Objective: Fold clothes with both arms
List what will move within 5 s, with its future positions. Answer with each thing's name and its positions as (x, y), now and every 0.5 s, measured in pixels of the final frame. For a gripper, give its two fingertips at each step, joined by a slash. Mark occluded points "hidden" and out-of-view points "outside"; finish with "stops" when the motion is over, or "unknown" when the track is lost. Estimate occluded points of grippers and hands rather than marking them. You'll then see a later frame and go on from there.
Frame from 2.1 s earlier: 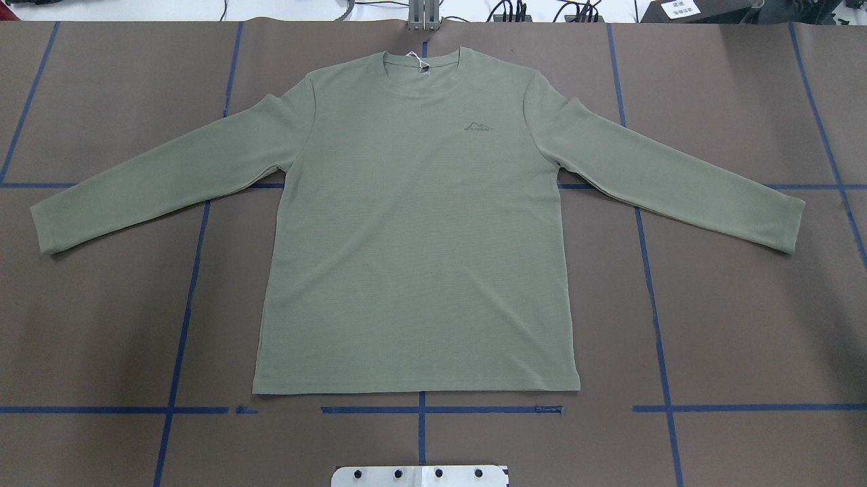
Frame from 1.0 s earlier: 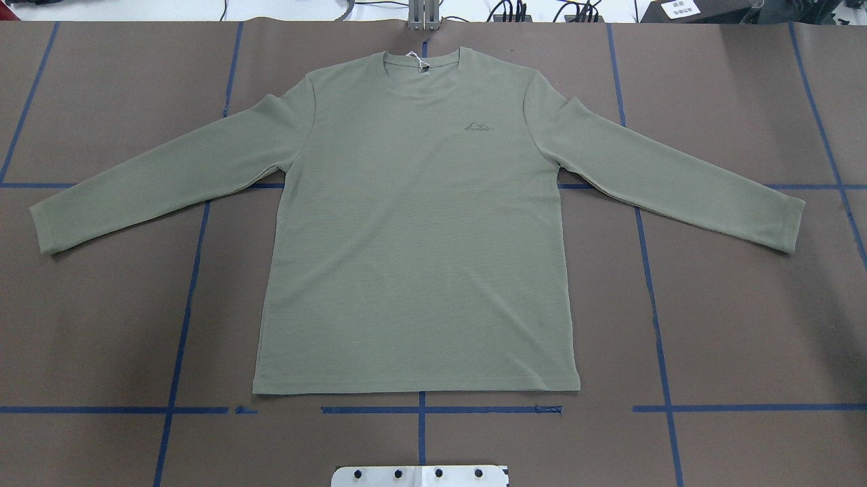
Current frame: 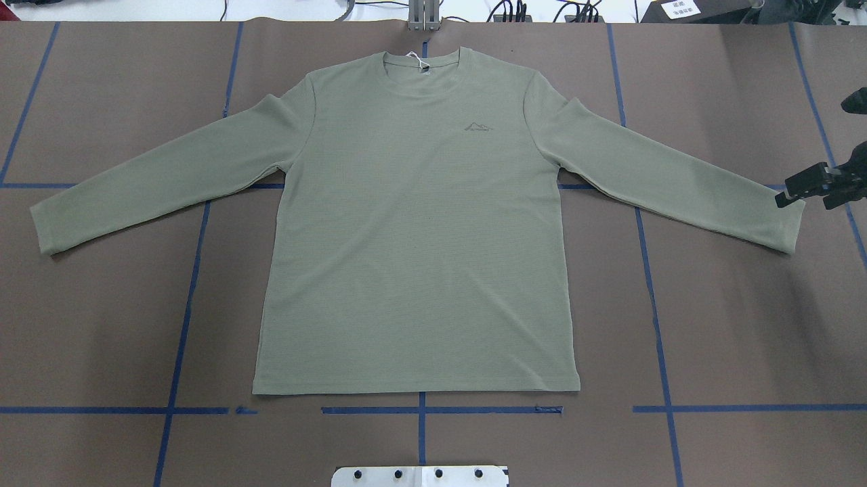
green long-sleeve shirt: (420, 221) (420, 221) (420, 221) (420, 221) (420, 221) (420, 221) (420, 221) (414, 221) (402, 222) (388, 225) (386, 225)
robot's right gripper: (781, 204)/(826, 206) (779, 202)/(824, 212) (789, 205)/(830, 215) (781, 196)/(818, 204) (782, 199)/(817, 207) (788, 203)/(805, 207) (788, 197)/(789, 197) (752, 168)/(753, 168) (632, 116)/(633, 117) (447, 108)/(448, 109) (320, 151)/(321, 152)

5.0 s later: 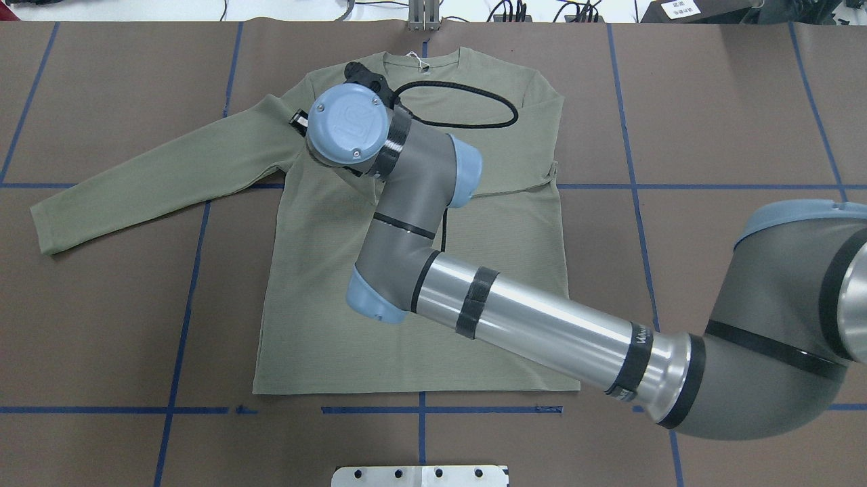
robot's left gripper: outside outside outside outside/(26, 165) (13, 181)/(49, 181) (15, 181)/(49, 181) (23, 192)/(53, 192) (24, 205)/(52, 205) (27, 213)/(50, 213) (45, 210)/(46, 210) (95, 183)/(96, 182)
robot's right gripper: (325, 148)/(326, 149) (290, 160)/(293, 162) (263, 145)/(298, 171) (351, 145)/(396, 180) (451, 159)/(497, 189) (473, 160)/(518, 189) (473, 158)/(519, 188) (473, 158)/(519, 188) (475, 158)/(521, 189) (480, 160)/(526, 191) (515, 164)/(562, 193)

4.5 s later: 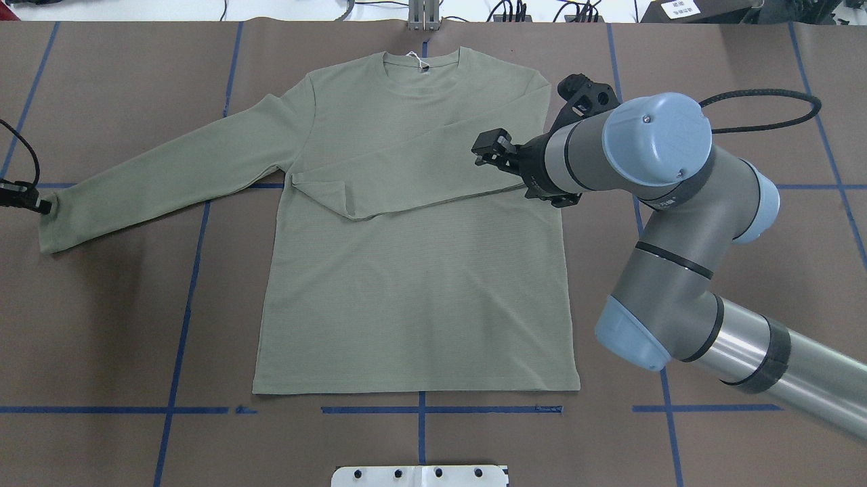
green long-sleeve shirt: (385, 225) (399, 226) (412, 227) (418, 228) stops
robot's left gripper: (48, 209)/(49, 209) (103, 178)/(104, 177) (313, 132)/(314, 131) (521, 137)/(522, 136) (552, 178)/(562, 169) (506, 202)/(549, 168) (386, 196)/(432, 172) (329, 204)/(373, 185) (323, 207)/(368, 188) stops
robot's right gripper: (480, 161)/(526, 191) (524, 164)/(570, 192) (657, 160)/(707, 182) (720, 168)/(771, 187) (721, 168)/(772, 187) (658, 165)/(706, 190) (557, 236)/(601, 267) (538, 332)/(585, 367) (539, 382)/(579, 420) (547, 370)/(584, 406) (553, 368)/(589, 401)

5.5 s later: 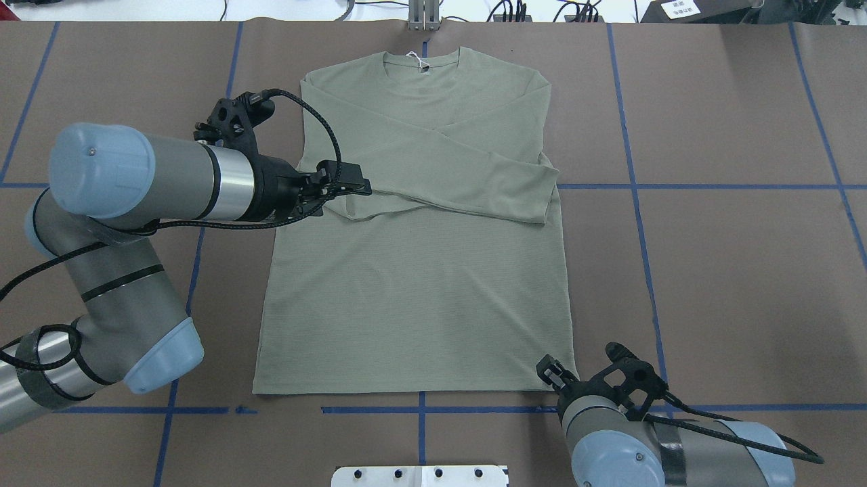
robot's left gripper: (324, 207)/(368, 188) (323, 206)/(367, 188) (322, 207)/(367, 188) (322, 207)/(367, 188) (317, 221)/(362, 200) (283, 298)/(331, 275) (252, 357)/(300, 336) (246, 381)/(288, 363) (254, 386)/(280, 375) (269, 382)/(270, 381) (269, 395)/(271, 394)
robot's right gripper: (555, 367)/(590, 399) (557, 361)/(592, 391) (555, 360)/(586, 388) (562, 375)/(564, 376) (558, 375)/(560, 376) (557, 372)/(559, 374) (555, 373)/(556, 375) (553, 375)/(555, 376) (552, 376)/(554, 377) (549, 374)/(551, 376) (563, 373)/(565, 375)

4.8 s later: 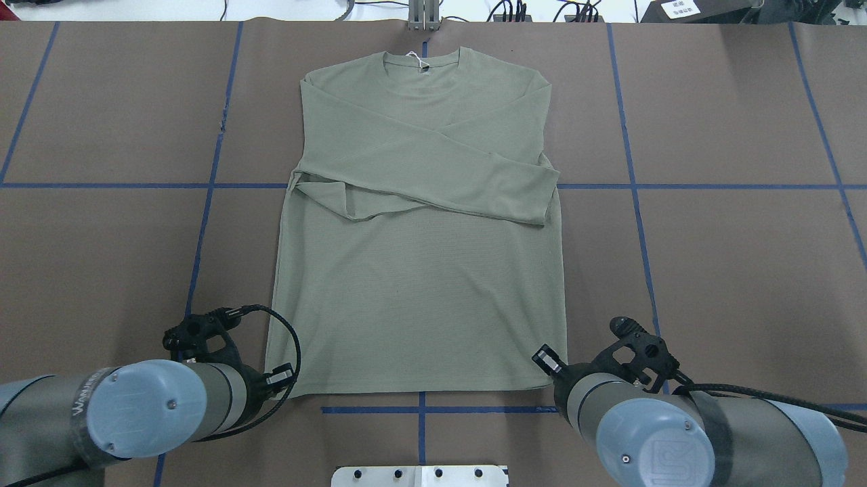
green long-sleeve shirt: (423, 229) (428, 262) (431, 245) (428, 195) (426, 184) (423, 174) stops
robot's left gripper: (271, 387)/(272, 386) (268, 419)/(270, 418) (270, 327)/(272, 326) (287, 185)/(289, 185) (293, 121)/(294, 120) (291, 104)/(292, 104) (279, 105)/(280, 104) (277, 110)/(285, 106) (278, 104)/(300, 93) stops
robot's right gripper: (555, 372)/(557, 373) (589, 382)/(591, 384) (595, 308)/(597, 310) (573, 198)/(575, 199) (553, 119)/(554, 121) (545, 90)/(546, 91) (544, 89)/(545, 90) (537, 94)/(546, 100) (532, 96)/(552, 111) (533, 169)/(560, 193) (547, 198)/(575, 223)

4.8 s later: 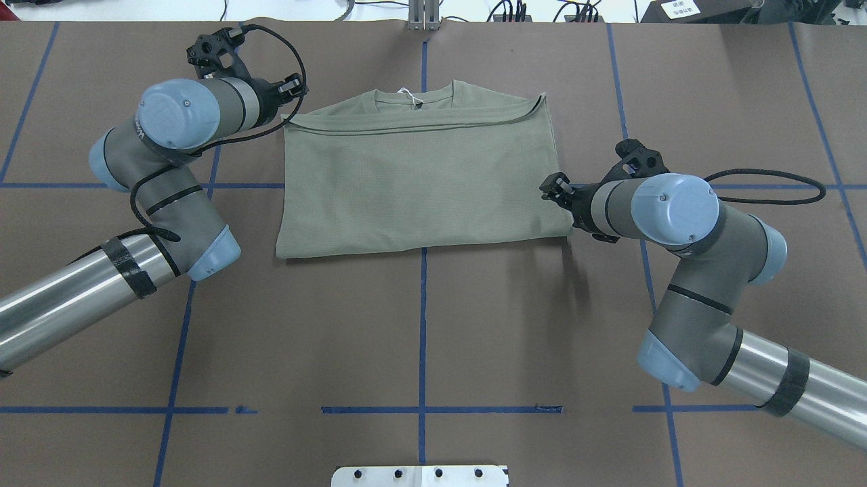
green long-sleeve shirt: (424, 172) (424, 172) (429, 179) (434, 187) (446, 202) (489, 260) (515, 307) (526, 330) stops
robot's left gripper: (281, 100)/(303, 89) (280, 101)/(303, 90) (281, 101)/(303, 90) (283, 102)/(305, 91) (289, 103)/(311, 91) (303, 119)/(325, 108) (334, 154)/(356, 142) (361, 230)/(384, 214) (351, 271)/(376, 251) (346, 285)/(371, 265) (341, 288)/(366, 269)
robot's right gripper: (546, 195)/(574, 221) (550, 202)/(575, 224) (557, 208)/(574, 222) (565, 217)/(566, 218) (591, 285)/(592, 286) (616, 400)/(617, 401) outside (598, 483)/outside (611, 359)/(655, 400) (618, 341)/(660, 383) (619, 339)/(661, 381)

